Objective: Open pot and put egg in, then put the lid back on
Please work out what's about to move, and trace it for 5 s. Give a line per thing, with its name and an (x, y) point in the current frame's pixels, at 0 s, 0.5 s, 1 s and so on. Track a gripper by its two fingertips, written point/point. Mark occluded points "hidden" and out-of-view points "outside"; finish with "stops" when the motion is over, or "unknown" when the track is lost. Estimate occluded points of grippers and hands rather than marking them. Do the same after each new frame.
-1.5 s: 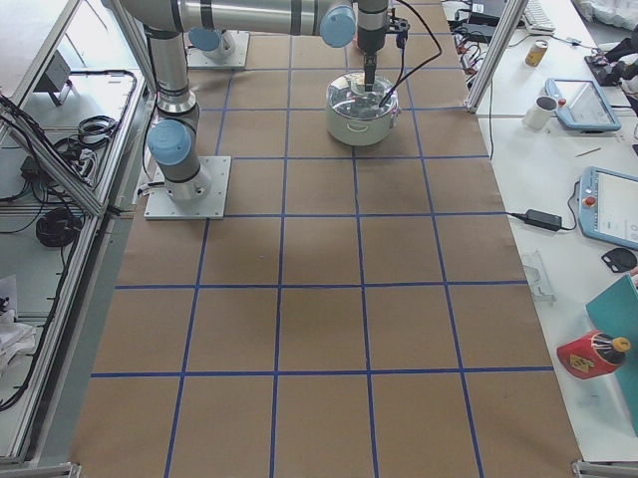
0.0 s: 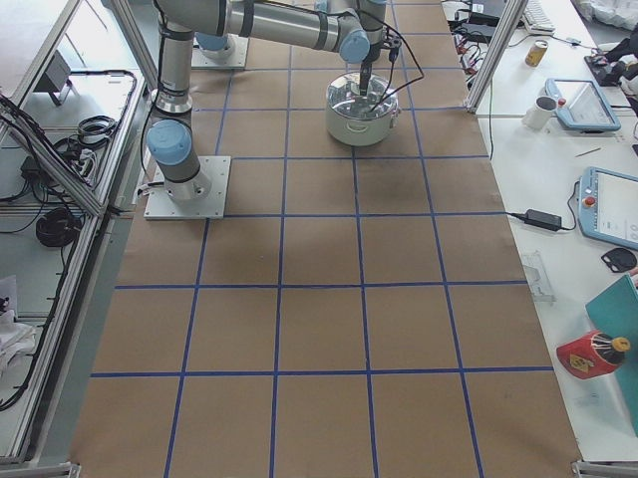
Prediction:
glass pot lid: (362, 96) (362, 95) (365, 100) (370, 107) (375, 113) (375, 124) (375, 134) (375, 144) stops
robot's left gripper: (367, 1)/(372, 14) (371, 8)/(376, 20) (370, 20)/(374, 33) (369, 23)/(374, 35) (366, 26)/(371, 38) (363, 28)/(368, 41) (361, 30)/(366, 43) (360, 31)/(365, 44) stops
robot's right gripper: (366, 78)/(363, 95) (365, 83)/(363, 93) (368, 80)/(366, 90) (374, 79)/(372, 89) (380, 97)/(379, 109) (379, 120)/(380, 132) (378, 126)/(380, 138) (377, 129)/(380, 141) stops

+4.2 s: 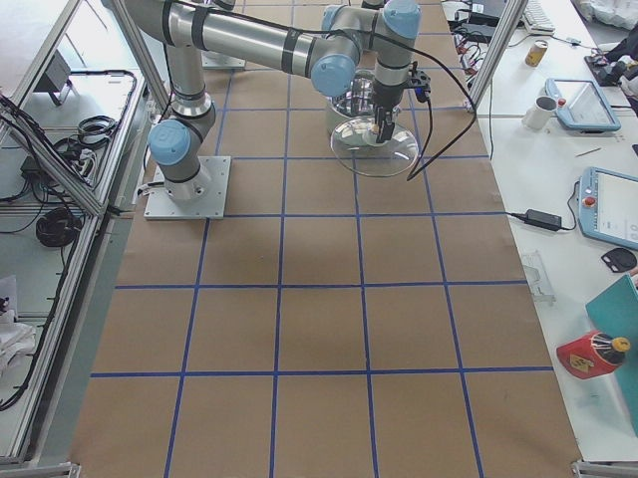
robot's left gripper: (360, 33)/(364, 45) (360, 35)/(364, 47) (360, 37)/(364, 46) (362, 36)/(364, 42) (364, 26)/(366, 32) (359, 8)/(362, 15) (359, 18)/(362, 25) (363, 51)/(366, 57) (358, 78)/(359, 86) (359, 90)/(361, 97) (357, 97)/(359, 105)

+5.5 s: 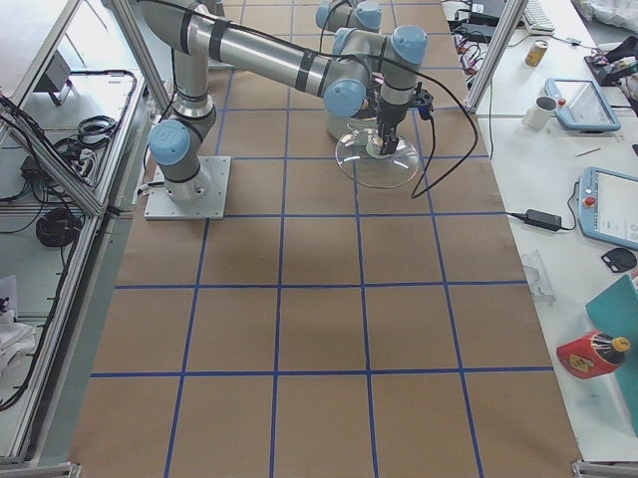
glass pot lid: (378, 158) (378, 153) (379, 147) (375, 128) (369, 105) (364, 95) stops
robot's left gripper: (357, 102)/(358, 110) (357, 98)/(359, 109) (357, 73)/(360, 87) (363, 28)/(368, 40) outside/(359, 0) outside outside stops
robot's right gripper: (380, 143)/(383, 156) (380, 144)/(383, 156) (381, 139)/(384, 151) (380, 113)/(382, 124) (371, 89)/(372, 99) (367, 84)/(366, 94) stops

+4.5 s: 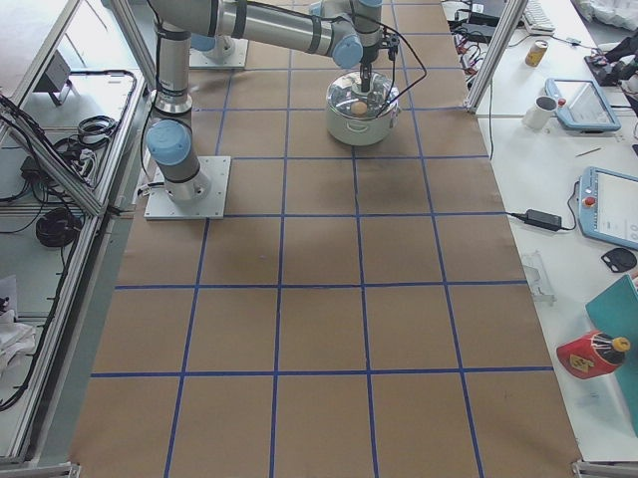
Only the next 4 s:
robot's right gripper: (365, 84)/(365, 94) (365, 84)/(365, 94) (364, 85)/(364, 95) (363, 85)/(363, 95) (364, 73)/(366, 91) (371, 74)/(372, 93) (368, 81)/(371, 101) (361, 80)/(363, 100) (357, 70)/(360, 90)

